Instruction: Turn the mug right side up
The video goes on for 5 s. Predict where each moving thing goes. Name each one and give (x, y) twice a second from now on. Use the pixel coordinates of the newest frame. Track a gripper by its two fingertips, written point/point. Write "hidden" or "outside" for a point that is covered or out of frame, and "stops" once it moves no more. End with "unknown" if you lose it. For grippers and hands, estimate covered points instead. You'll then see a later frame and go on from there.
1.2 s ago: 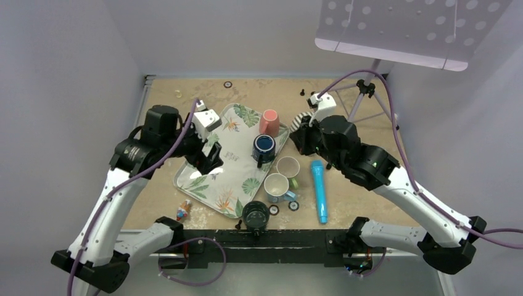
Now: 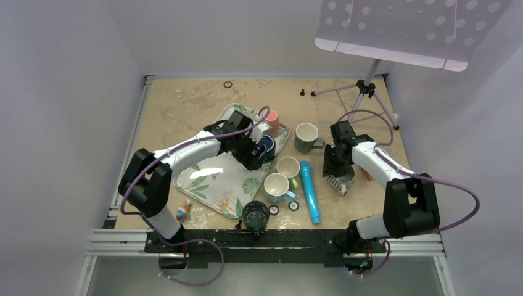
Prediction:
striped mug: (341, 177) (341, 177) (341, 177) (341, 177) (341, 177) (341, 177) (341, 177) (343, 178) (349, 178) stops
dark blue mug: (265, 149) (266, 147) (259, 141) (251, 133) (255, 129) (265, 132) (308, 165) (323, 179) (324, 174) stops
robot's left gripper: (244, 155)/(257, 167) (248, 152)/(261, 164) (248, 151)/(250, 152) (236, 139)/(237, 141) (243, 145)/(244, 147) (240, 148)/(246, 172) (218, 143)/(232, 165) (217, 143)/(232, 164) (227, 140)/(241, 157) (249, 121)/(259, 135) (256, 124)/(257, 125)
robot's right gripper: (323, 175)/(330, 176) (326, 158)/(343, 161) (327, 158)/(345, 161) (282, 146)/(296, 131) (258, 158)/(256, 140) (261, 130)/(262, 129) (304, 174)/(306, 174) (313, 181)/(315, 181) (316, 179)/(318, 178) (311, 175)/(326, 173) (315, 168)/(331, 168)

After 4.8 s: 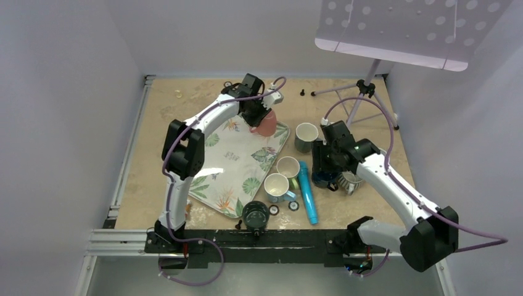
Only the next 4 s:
pink mug: (266, 123) (255, 121) (259, 122) (278, 131) (306, 140) (320, 173) (330, 201) stops
robot's left gripper: (256, 123)/(258, 126) (246, 130)/(248, 131) (242, 126)/(244, 128) (260, 140)/(261, 142) (230, 132)/(243, 154) (212, 135)/(229, 157) (212, 137)/(228, 158) (191, 134)/(214, 146) (154, 142)/(180, 143)
robot's right gripper: (314, 169)/(329, 169) (304, 157)/(325, 154) (278, 148)/(283, 133) (283, 142)/(281, 133) (304, 128)/(305, 128) (317, 195)/(319, 195) (316, 204)/(322, 203) (294, 158)/(319, 156) (363, 118)/(387, 131)

